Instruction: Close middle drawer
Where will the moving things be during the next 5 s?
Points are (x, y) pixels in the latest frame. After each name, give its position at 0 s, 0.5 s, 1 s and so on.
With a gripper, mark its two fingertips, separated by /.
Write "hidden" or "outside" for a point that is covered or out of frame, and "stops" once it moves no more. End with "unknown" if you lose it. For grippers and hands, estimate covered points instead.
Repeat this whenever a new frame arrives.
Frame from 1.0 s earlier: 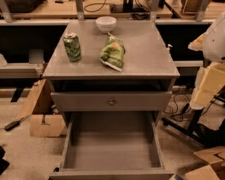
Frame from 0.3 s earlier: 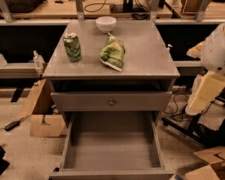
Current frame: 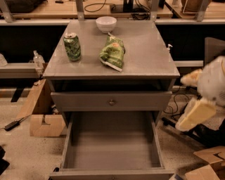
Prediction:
gray wooden drawer with knob: (112, 145) (112, 145) (112, 145) (112, 145) (112, 145) (112, 145) (112, 145) (113, 143) (113, 142) (112, 139) (112, 136)
white gripper with yellow fingers: (181, 81)/(178, 128) (174, 127)/(171, 145) (170, 152)/(171, 156) (167, 156)/(167, 159) (163, 170)/(164, 173) (164, 178)/(165, 178) (157, 179)/(157, 179) (146, 179)/(146, 179) (142, 179)/(142, 179) (140, 176)/(140, 178) (139, 172)/(138, 175)

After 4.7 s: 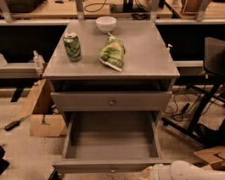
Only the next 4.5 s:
gray wooden drawer with knob: (112, 138) (112, 136) (112, 131) (112, 127) (112, 122) (112, 122) (112, 120) (112, 119) (112, 117) (112, 116)
white gripper with yellow fingers: (140, 174)/(140, 178) (138, 170)/(138, 174) (136, 163)/(136, 166) (134, 154)/(134, 157) (132, 145)/(133, 147) (132, 144)/(132, 146) (132, 142)/(132, 144) (132, 140)/(132, 142) (131, 138)/(132, 140) (131, 136)/(131, 139)

